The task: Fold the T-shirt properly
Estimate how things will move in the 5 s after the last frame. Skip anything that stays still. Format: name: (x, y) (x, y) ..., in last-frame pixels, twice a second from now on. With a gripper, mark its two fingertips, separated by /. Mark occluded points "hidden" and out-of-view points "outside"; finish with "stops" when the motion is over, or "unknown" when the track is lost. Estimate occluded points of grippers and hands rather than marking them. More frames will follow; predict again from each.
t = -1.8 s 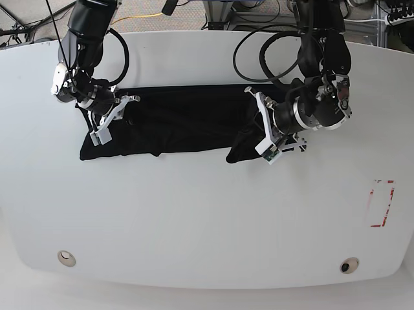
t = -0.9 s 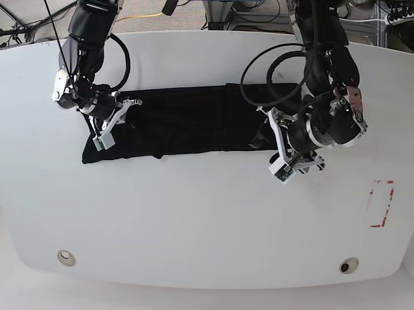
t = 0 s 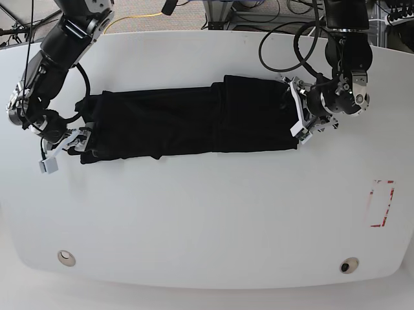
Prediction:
black T-shirt: (190, 120) (187, 123) (187, 123) (190, 123) (191, 121) (188, 132) (187, 141) (191, 143) (195, 145) (193, 155) (195, 159)
robot's left gripper: (294, 121)/(279, 110) (290, 127)/(276, 115) (292, 133)/(277, 122) (288, 139)/(273, 128) (284, 139)/(269, 128) (257, 146)/(241, 136) (238, 148)/(222, 141) (241, 162)/(226, 152) (277, 142)/(262, 131) (263, 149)/(249, 141) (244, 146)/(230, 136)
robot's right gripper: (105, 159)/(82, 156) (80, 148)/(62, 139) (104, 142)/(88, 133) (130, 138)/(114, 134) (121, 128)/(120, 127) (110, 148)/(108, 148) (155, 153)/(154, 154) (167, 157)/(165, 158) (159, 163)/(157, 163) (161, 174)/(159, 174) (192, 183)/(190, 184)

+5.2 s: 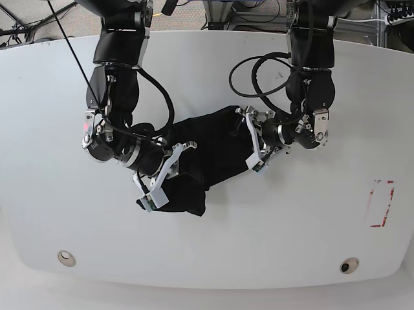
black T-shirt: (197, 159) (202, 152) (205, 149) (207, 148) (208, 146) (210, 144) (205, 145) (202, 142) (211, 140) (222, 137) (228, 141)
robot's left gripper: (244, 145)/(231, 135) (245, 145)/(231, 134) (273, 165)/(257, 156) (346, 168)/(330, 163) (353, 160)/(336, 155) (284, 153)/(269, 142) (223, 160)/(210, 145) (226, 150)/(213, 134) (247, 154)/(236, 139) (260, 181)/(251, 165) (262, 185)/(251, 168)
robot's right gripper: (199, 184)/(197, 185) (230, 164)/(219, 171) (247, 157)/(216, 178) (297, 142)/(269, 170) (274, 157)/(245, 177) (204, 165)/(203, 166) (166, 200)/(166, 201) (187, 186)/(186, 186) (167, 165)/(167, 166) (184, 138)/(184, 138) (188, 141)/(188, 141)

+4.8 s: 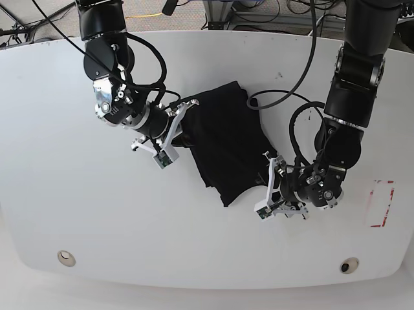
black T-shirt: (228, 141) (228, 141) (248, 139) (248, 139) (254, 141) (332, 140) (385, 120) (407, 113) stops
robot's left gripper: (266, 196)/(255, 180) (253, 168)/(242, 150) (256, 163)/(242, 145) (259, 179)/(234, 171) (254, 162)/(231, 155) (329, 155)/(307, 147) (404, 130)/(385, 124) outside/(395, 147) (358, 149)/(333, 140) (314, 67)/(288, 58) outside
robot's right gripper: (192, 146)/(192, 146) (189, 127)/(189, 127) (225, 113)/(224, 113) (181, 128)/(181, 128) (142, 132)/(142, 132) (127, 129)/(126, 129) (127, 123)/(127, 123) (124, 116)/(123, 117) (129, 100)/(129, 100) (124, 47)/(123, 47) outside

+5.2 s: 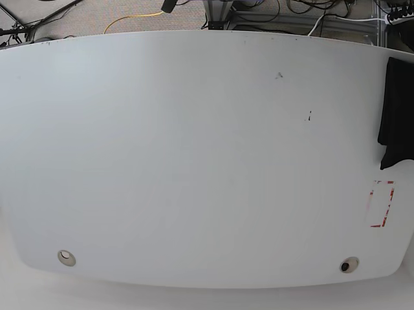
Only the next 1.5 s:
robot's left gripper: outside (296, 1)/outside (305, 12)/(292, 9) (297, 8)/(283, 6)
robot's right gripper: outside outside (161, 6)/(160, 6) (159, 9)/(159, 9)

